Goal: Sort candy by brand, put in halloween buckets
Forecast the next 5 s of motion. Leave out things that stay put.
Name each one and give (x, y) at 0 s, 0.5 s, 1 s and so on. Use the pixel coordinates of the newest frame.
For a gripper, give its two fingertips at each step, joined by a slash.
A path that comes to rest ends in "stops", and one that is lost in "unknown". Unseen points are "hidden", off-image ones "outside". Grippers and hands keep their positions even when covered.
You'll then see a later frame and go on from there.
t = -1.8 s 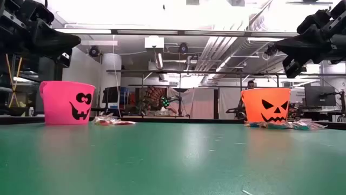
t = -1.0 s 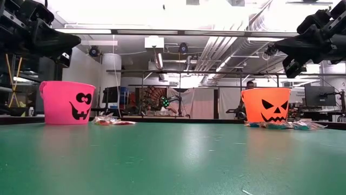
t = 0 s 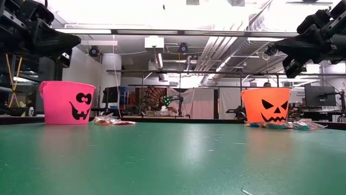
pink candy bag: hidden hidden hidden hidden hidden hidden hidden (22, 101) (85, 45) (72, 67) hidden
green candy bag: hidden hidden hidden hidden hidden hidden hidden (24, 130) (44, 128) stops
robot's left gripper: (80, 43)/(80, 43) (80, 43)/(80, 42) (85, 14)/(85, 14) (109, 7)/(109, 7) outside outside outside (36, 93)/(36, 93) (103, 33)/(103, 33) (81, 62)/(81, 63) (78, 63)/(85, 64)

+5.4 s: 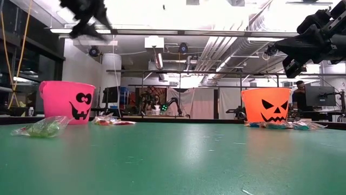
red candy bag: (123, 122) (123, 122) (123, 122) (123, 122) (123, 122) (124, 119) (126, 115) hidden hidden hidden hidden
robot's left gripper: (115, 38)/(121, 30) outside (148, 5)/outside (134, 70)/(140, 64) (132, 103)/(141, 102) (122, 122)/(132, 123) (133, 115)/(134, 115) (97, 56)/(97, 56) (74, 74)/(80, 75) (103, 52)/(111, 46) (113, 43)/(120, 36)
robot's right gripper: (276, 46)/(275, 46) (267, 29)/(267, 29) (237, 2)/(237, 2) (186, 31)/(186, 31) (203, 21)/(203, 21) (210, 23)/(210, 23) (209, 21)/(209, 21) (208, 20)/(208, 20) (208, 20)/(208, 20) (230, 11)/(230, 11) outside

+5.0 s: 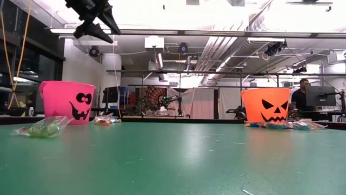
robot's left gripper: (113, 43)/(120, 36) (112, 44)/(119, 38) (112, 44)/(119, 38) (113, 44)/(120, 37) (113, 43)/(120, 36) (113, 43)/(120, 36) (113, 43)/(120, 36) (113, 43)/(120, 36) (113, 43)/(120, 36) (122, 35)/(127, 26) outside
robot's right gripper: outside outside outside outside outside outside outside outside outside (260, 22)/(260, 22) (132, 30)/(132, 30)

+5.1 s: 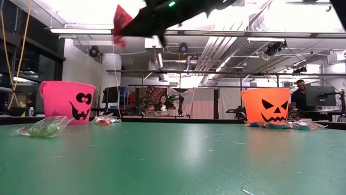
red candy bag: (122, 27) (103, 52) (88, 73) hidden hidden hidden hidden hidden hidden hidden hidden
robot's right gripper: (121, 35)/(121, 35) (87, 55)/(87, 55) (87, 68)/(91, 73) (94, 53)/(103, 65) (174, 62)/(177, 69) (246, 58)/(251, 67) (302, 89)/(318, 88) (292, 112)/(308, 110) (285, 121)/(300, 120) (278, 129)/(292, 128) (272, 118)/(284, 117)

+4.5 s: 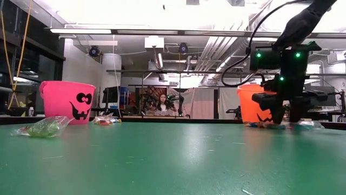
red candy bag: (286, 125) (287, 126) (287, 126) (287, 126) (291, 126) (271, 100) (216, 55) (166, 41) (122, 51) (78, 61) hidden
teal candy bag: (307, 126) (311, 127) (312, 127) (314, 127) (320, 127) (325, 128) stops
robot's right gripper: (278, 129)/(292, 128) (272, 118)/(284, 117) (270, 116)/(281, 115) (276, 129)/(287, 126) (290, 129)/(290, 129) (273, 95)/(273, 95) (221, 25)/(221, 25) (144, 29)/(144, 29) (98, 39)/(98, 39) (82, 52)/(82, 52) (88, 50)/(92, 65)

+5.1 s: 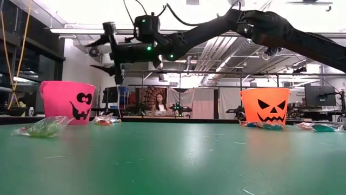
robot's left gripper: outside outside (141, 22)/(144, 7) outside outside outside outside outside (98, 25)/(99, 25) (80, 62)/(81, 62) (83, 62)/(92, 58)
robot's right gripper: (89, 44)/(93, 61) (125, 37)/(130, 51) (193, 36)/(197, 43) (209, 22)/(212, 31) (224, 23)/(228, 31) (237, 38)/(244, 50) (235, 35)/(241, 47) (235, 37)/(242, 48) (234, 36)/(242, 48) (232, 34)/(239, 46) (232, 34)/(239, 46)

